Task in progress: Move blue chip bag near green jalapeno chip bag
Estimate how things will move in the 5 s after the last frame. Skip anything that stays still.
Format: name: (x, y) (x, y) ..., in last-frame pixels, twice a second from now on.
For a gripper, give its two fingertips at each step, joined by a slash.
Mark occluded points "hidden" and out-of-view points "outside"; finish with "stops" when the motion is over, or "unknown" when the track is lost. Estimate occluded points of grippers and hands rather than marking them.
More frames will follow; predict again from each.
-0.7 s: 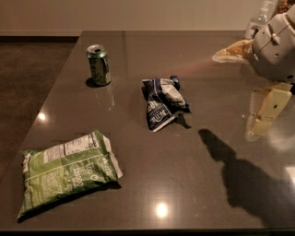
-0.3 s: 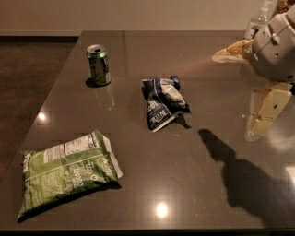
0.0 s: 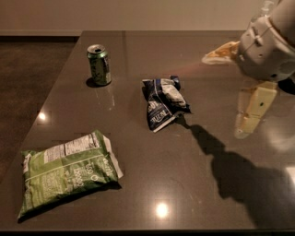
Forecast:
blue chip bag: (164, 100) (164, 100) (164, 100) (164, 100) (164, 100) (165, 102) (167, 110) (154, 108) (141, 107) (129, 112) (124, 126)
robot gripper: (203, 60)/(239, 136) (187, 65)/(221, 133) (176, 67)/(207, 130) (167, 68)/(195, 127) (158, 69)/(184, 124) (156, 75)/(176, 118) (155, 88)/(164, 107) (145, 88)/(152, 105) (134, 88)/(141, 103) (123, 93)/(129, 106) (116, 101)/(125, 116)

